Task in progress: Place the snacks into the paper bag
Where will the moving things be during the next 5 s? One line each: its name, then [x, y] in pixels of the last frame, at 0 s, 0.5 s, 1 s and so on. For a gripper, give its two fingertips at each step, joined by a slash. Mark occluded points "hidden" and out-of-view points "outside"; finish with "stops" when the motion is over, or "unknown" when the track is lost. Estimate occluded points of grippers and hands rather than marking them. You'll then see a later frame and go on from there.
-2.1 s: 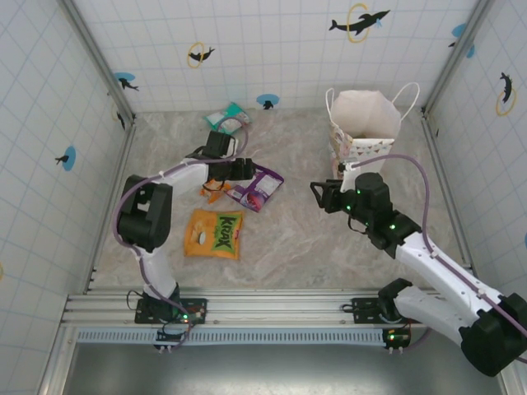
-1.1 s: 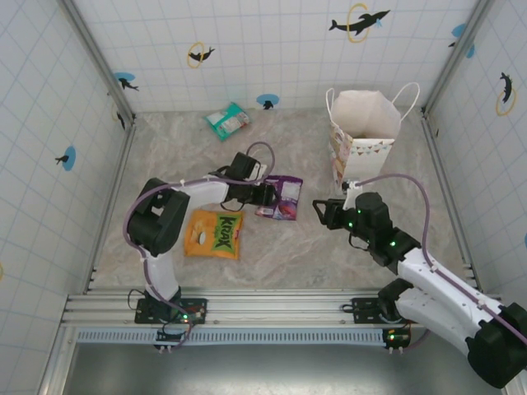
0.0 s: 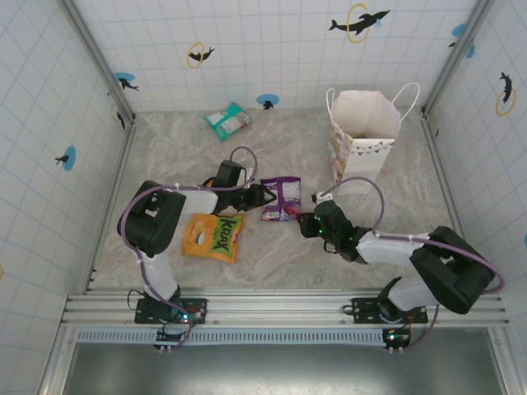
purple snack packet: [281, 198] [281, 198] [281, 198] [282, 198] [278, 195] [289, 195] [298, 201] [302, 199] [319, 178] [338, 154] [369, 115]
robot's left gripper: [264, 203]/[276, 199] [269, 203]/[278, 198] [274, 205]/[279, 202] [277, 202]/[279, 201] [271, 198]/[272, 198] [281, 201]/[281, 202] [287, 207]/[287, 208] [286, 197]/[289, 203] [277, 188]/[290, 202] [257, 176]/[279, 186] [250, 171]/[274, 179]
robot's right gripper: [298, 216]/[309, 215] [292, 219]/[301, 218] [290, 219]/[299, 219] [292, 214]/[302, 213] [302, 212]/[315, 208] [308, 207]/[318, 202] [300, 214]/[305, 207] [305, 208]/[306, 207] [316, 202]/[317, 201] [335, 170]/[337, 170] [365, 128]/[368, 128]

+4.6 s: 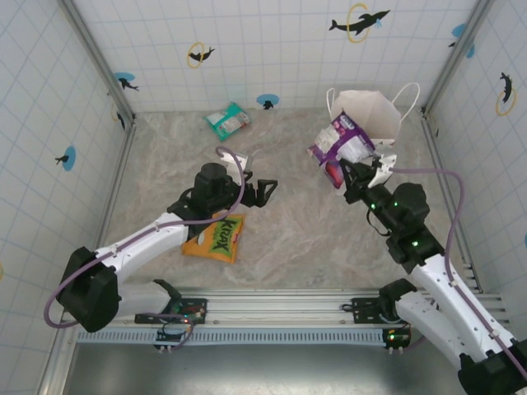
purple snack packet: [342, 149] [376, 106] [384, 100] hidden hidden hidden hidden hidden hidden hidden hidden
large orange Krax packet: [212, 236] [212, 236] [212, 236] [212, 236] [212, 236] [212, 236] [212, 236] [212, 236] [224, 234] [235, 235] [246, 236]
robot's left gripper: [253, 175]/[276, 183] [250, 171]/[274, 179] [248, 172]/[273, 180] [248, 172]/[273, 180] [248, 172]/[273, 180] [244, 172]/[269, 178] [226, 186]/[251, 184] [194, 222]/[219, 212] [202, 239]/[224, 227] [237, 238]/[258, 231] [228, 234]/[250, 229]
robot's right gripper: [341, 160]/[343, 160] [372, 121]/[375, 120] [380, 112]/[383, 111] [375, 115]/[383, 114] [373, 115]/[387, 114] [371, 115]/[386, 114] [340, 137]/[354, 134] [297, 200]/[309, 196] [294, 207]/[307, 203] [294, 211]/[307, 208] [288, 226]/[301, 223]

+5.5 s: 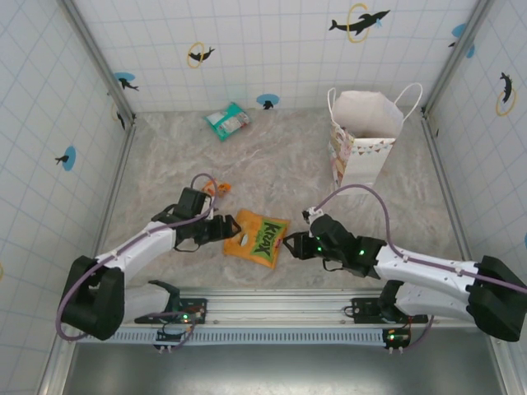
large orange Krax packet: [257, 238] [261, 237] [264, 236] [265, 237] [267, 233] [273, 223] [278, 214] [285, 207] [293, 202] [305, 190] [335, 147]
robot's left gripper: [219, 235]/[239, 230] [225, 238]/[241, 235] [236, 239]/[248, 236] [243, 244]/[252, 241] [245, 247]/[247, 246] [248, 237]/[248, 237] [255, 222]/[255, 222] [264, 224]/[265, 225] [264, 222]/[264, 222] [255, 205]/[269, 216] [243, 196]/[263, 205]
robot's right gripper: [284, 240]/[297, 238] [279, 248]/[291, 247] [280, 248]/[290, 248] [281, 249]/[287, 249] [280, 248]/[288, 248] [297, 234]/[308, 232] [308, 229]/[320, 225] [305, 227]/[312, 221] [306, 227]/[306, 226] [316, 201]/[316, 201] [342, 161]/[342, 161]

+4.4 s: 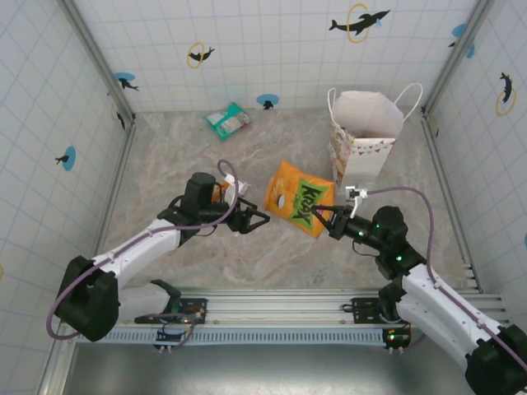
large orange Krax packet: [300, 198] [328, 156] [364, 114] [386, 102] [378, 106] [374, 106] [374, 103] [374, 104] [371, 111] [371, 120] [371, 126]
robot's left gripper: [257, 209]/[268, 219] [244, 197]/[263, 206] [243, 195]/[264, 203] [243, 195]/[264, 204] [243, 195]/[263, 203] [243, 196]/[263, 204] [243, 196]/[263, 204] [243, 196]/[263, 204] [243, 197]/[264, 204] [243, 195]/[264, 203] [240, 194]/[262, 200]
robot's right gripper: [312, 208]/[312, 208] [336, 170]/[336, 170] [368, 128]/[368, 128] [385, 112]/[385, 112] [375, 116]/[375, 116] [370, 117]/[370, 117] [372, 106]/[372, 106] [372, 107]/[372, 107] [372, 111]/[378, 120] [386, 96]/[397, 106] [366, 110]/[379, 116]

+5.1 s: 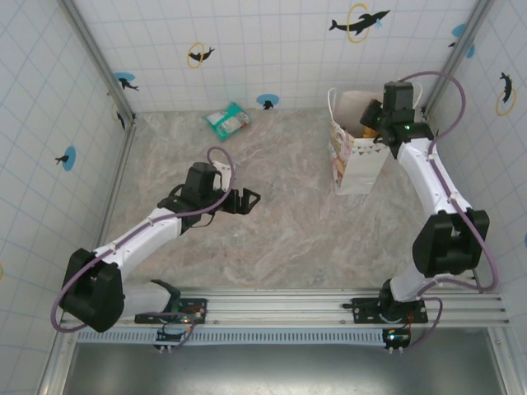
small orange snack packet: hidden [215, 190] [215, 190] [215, 190] [216, 188] [232, 181] [255, 183] [272, 193] [279, 190] [333, 136] [364, 116]
robot's left gripper: [236, 193]/[259, 197] [218, 190]/[241, 187] [198, 201]/[217, 193] [203, 200]/[217, 194] [212, 196]/[214, 195] [226, 185]/[227, 185] [262, 198]/[262, 198] [266, 204]/[267, 204] [263, 200]/[269, 208] [256, 190]/[271, 202] [255, 189]/[271, 201]
robot's right gripper: [367, 109]/[379, 115] [366, 123]/[371, 125] [371, 95]/[384, 100] [341, 124]/[354, 127] [339, 141]/[351, 143] [326, 161]/[337, 161] [295, 189]/[305, 187] [277, 197]/[285, 197] [284, 197]/[284, 197] [335, 145]/[335, 145] [370, 123]/[370, 123]

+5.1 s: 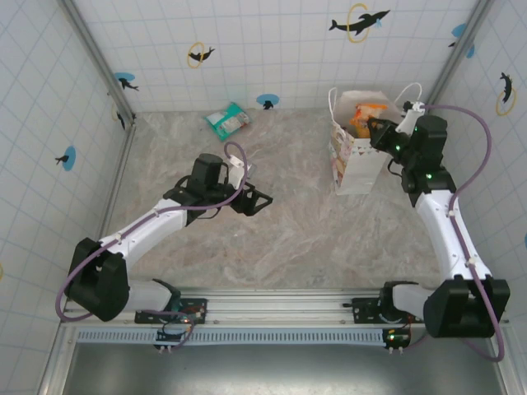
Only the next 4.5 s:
small orange snack packet: [367, 114] [362, 135] stops
teal snack packet: [228, 121] [228, 121] [228, 121] [228, 121] [228, 121] [228, 121] [228, 121] [228, 125] [228, 133] [228, 140]
robot's left gripper: [255, 189]/[271, 201] [244, 180]/[263, 185] [221, 160]/[239, 157] [214, 153]/[231, 148] [206, 151]/[220, 143] [213, 147]/[222, 138] [215, 140]/[222, 132] [216, 134]/[221, 129] [217, 135]/[217, 135] [216, 143]/[216, 143]
robot's right gripper: [369, 120]/[372, 121] [370, 111]/[379, 114] [315, 148]/[325, 147] [281, 174]/[293, 171] [273, 172]/[285, 169] [264, 179]/[276, 176] [254, 176]/[265, 174] [254, 176]/[265, 173] [257, 176]/[268, 173] [259, 179]/[270, 176]

